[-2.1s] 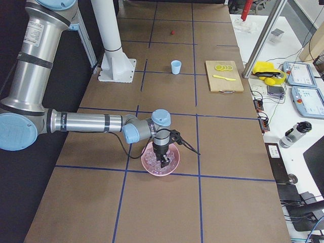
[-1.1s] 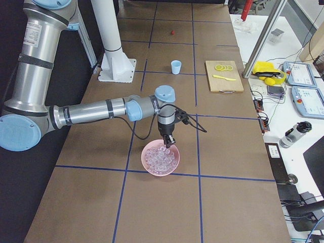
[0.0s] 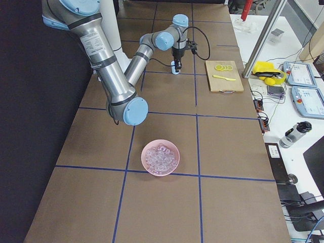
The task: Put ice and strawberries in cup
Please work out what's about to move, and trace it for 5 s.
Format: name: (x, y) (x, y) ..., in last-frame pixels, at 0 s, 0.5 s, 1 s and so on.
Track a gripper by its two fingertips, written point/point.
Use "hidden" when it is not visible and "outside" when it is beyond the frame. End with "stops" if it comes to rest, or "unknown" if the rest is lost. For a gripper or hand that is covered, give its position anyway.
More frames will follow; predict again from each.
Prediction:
clear ice cube: (178, 71) (177, 61) (177, 59) (176, 62) hidden hidden hidden hidden hidden hidden hidden
robot's left gripper: outside outside outside outside outside outside outside (183, 3)/(183, 8) (179, 16)/(180, 21) (178, 26)/(178, 30) (176, 28)/(177, 33)
robot's right gripper: (176, 69)/(177, 72) (175, 57)/(175, 59) (177, 58)/(178, 60) (176, 59)/(176, 61) (175, 59)/(176, 61) (175, 57)/(176, 63) (175, 54)/(176, 61) (180, 52)/(181, 61) (185, 64)/(188, 74) (190, 79)/(194, 89) (191, 87)/(195, 98)

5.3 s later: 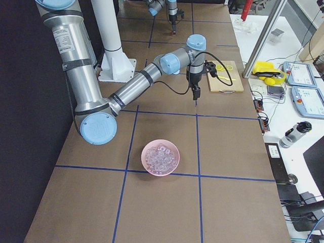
red strawberry: (172, 32) (172, 32) (172, 32) (172, 32) (172, 32) (172, 32) (172, 33) (174, 35) (176, 37) (177, 42) (177, 51)
robot's left gripper: (176, 29)/(176, 33) (175, 29)/(175, 34) (174, 30)/(174, 34) (174, 30)/(174, 34) (174, 30)/(174, 34) (174, 31)/(174, 34) (174, 30)/(174, 32) (175, 28)/(175, 30) (178, 31)/(179, 33) (180, 42)/(180, 44) (179, 53)/(180, 55)
robot's right gripper: (191, 88)/(195, 99) (190, 88)/(195, 99) (190, 88)/(195, 99) (190, 88)/(194, 99) (189, 89)/(193, 101) (189, 88)/(193, 100) (188, 88)/(192, 100) (189, 91)/(193, 103) (190, 106)/(195, 119) (190, 128)/(195, 145) (189, 134)/(194, 152)

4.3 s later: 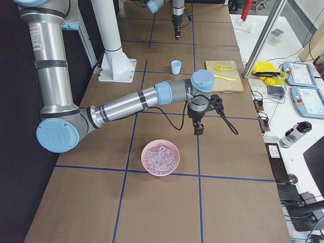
red strawberry: (177, 38) (177, 47) (176, 56) hidden hidden hidden hidden hidden hidden hidden hidden
robot's left gripper: (179, 36)/(179, 39) (180, 49)/(181, 51) (179, 57)/(179, 59) (178, 59)/(179, 61) (178, 55)/(179, 62) (182, 46)/(182, 53) (188, 26)/(186, 32) (196, 8)/(193, 14) outside/(197, 1) outside outside
robot's right gripper: (191, 118)/(196, 134) (189, 134)/(194, 151) (189, 135)/(194, 152) (189, 135)/(194, 152) (190, 135)/(195, 152) (189, 141)/(193, 159) (188, 149)/(190, 168) (184, 159)/(186, 178) (185, 157)/(186, 177) stops

